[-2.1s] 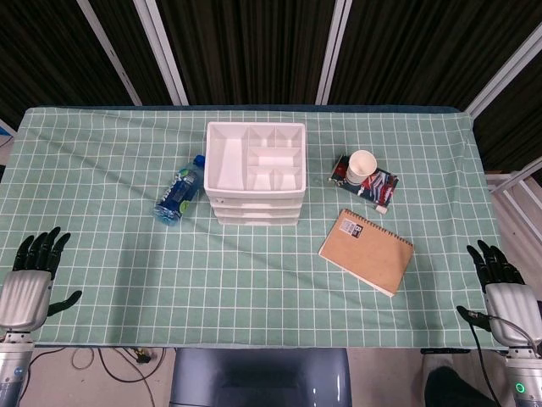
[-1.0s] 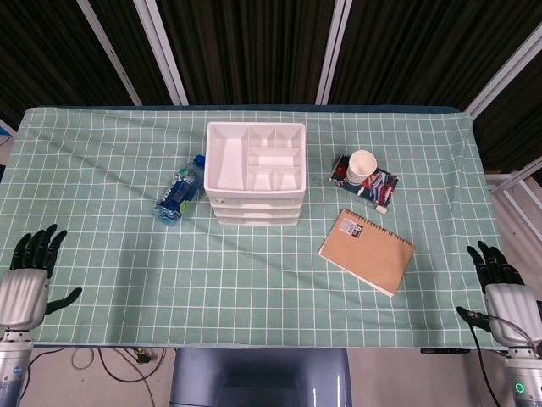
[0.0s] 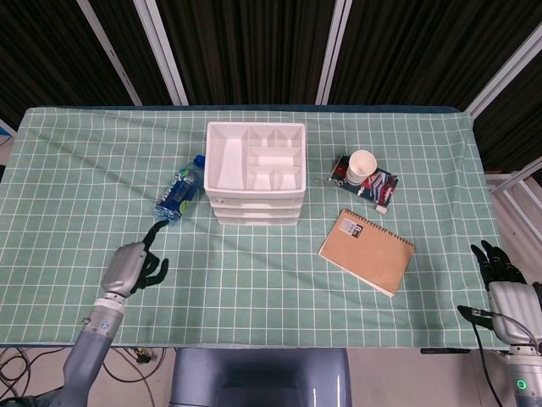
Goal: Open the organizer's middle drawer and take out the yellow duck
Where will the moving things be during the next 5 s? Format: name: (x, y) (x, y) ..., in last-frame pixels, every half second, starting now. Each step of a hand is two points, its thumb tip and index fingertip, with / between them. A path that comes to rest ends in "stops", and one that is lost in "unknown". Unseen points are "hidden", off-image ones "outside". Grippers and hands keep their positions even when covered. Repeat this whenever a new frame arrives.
left robot hand: (166, 260)/(168, 221) (235, 258)/(236, 223) (254, 252)/(254, 220) (265, 248)/(263, 216) (267, 244)/(263, 214) (274, 244)/(271, 216) (274, 245)/(277, 221) (273, 252)/(279, 234) (265, 250)/(274, 231) (256, 237)/(265, 220) (255, 235)/(264, 216)

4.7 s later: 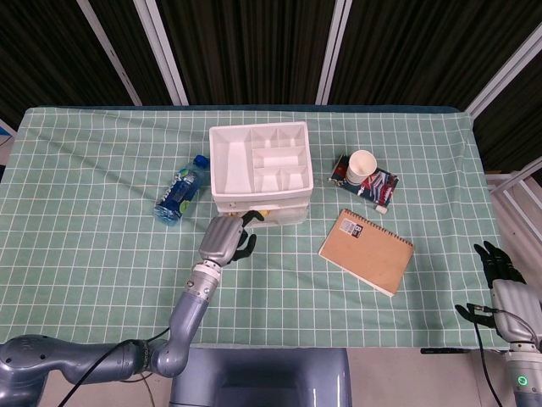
white plastic organizer: (262, 172) (262, 172) (262, 172) (262, 177) (260, 182) stops
clear plastic drawer: (263, 197) (263, 197) (263, 199) (261, 210) (257, 225) (253, 233) (250, 239) (249, 242) stops
yellow duck: (263, 211) (263, 211) (263, 213) (260, 223) (253, 236) (249, 245) (246, 251) (245, 254) (245, 255) hidden hidden
left robot hand: (254, 236)/(263, 220) (255, 234)/(264, 213) (249, 235)/(258, 218) (243, 240)/(250, 230) (234, 247)/(240, 241) (228, 255)/(235, 249) (224, 260)/(231, 255) (230, 261)/(241, 246) (238, 261)/(255, 238) (249, 261)/(270, 249) (247, 260)/(270, 249)

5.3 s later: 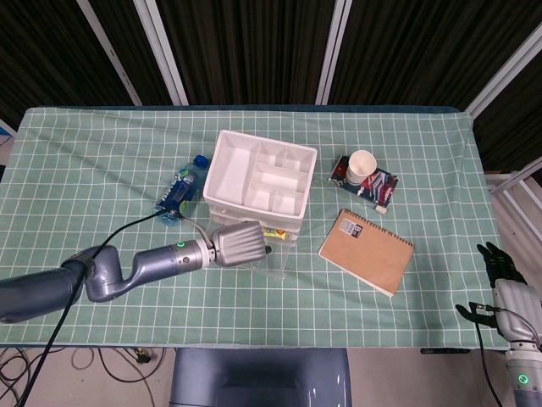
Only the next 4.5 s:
yellow duck: hidden hidden hidden hidden hidden (180, 242) (163, 262) (165, 276) (170, 279) (169, 279)
left robot hand: (246, 260)/(269, 251) (245, 261)/(268, 253) (243, 262)/(266, 255) (243, 259)/(267, 251) (234, 252)/(260, 240) (186, 248)/(207, 233) (159, 265)/(177, 247) (161, 278)/(181, 260) (163, 278)/(185, 253) (159, 271)/(182, 235)

